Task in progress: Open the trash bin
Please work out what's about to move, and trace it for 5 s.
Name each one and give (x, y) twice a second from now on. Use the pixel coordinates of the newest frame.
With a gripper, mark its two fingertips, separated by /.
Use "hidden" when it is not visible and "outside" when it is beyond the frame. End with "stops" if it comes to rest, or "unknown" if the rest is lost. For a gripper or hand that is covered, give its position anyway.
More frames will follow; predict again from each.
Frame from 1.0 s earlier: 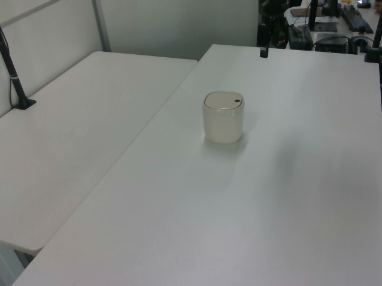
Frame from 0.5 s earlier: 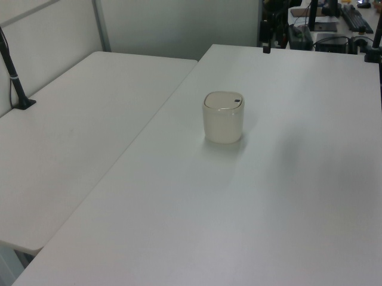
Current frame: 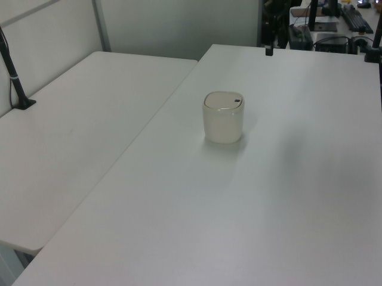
gripper: (281, 44)/(270, 55) (280, 44)/(270, 55) (279, 41)/(269, 53) (279, 40)/(270, 52) (279, 41)/(269, 53) (279, 53)/(275, 60) (275, 61)/(275, 61) (247, 71)/(247, 71) (234, 92)/(234, 92) (233, 101)/(233, 101) (231, 90)/(231, 90)

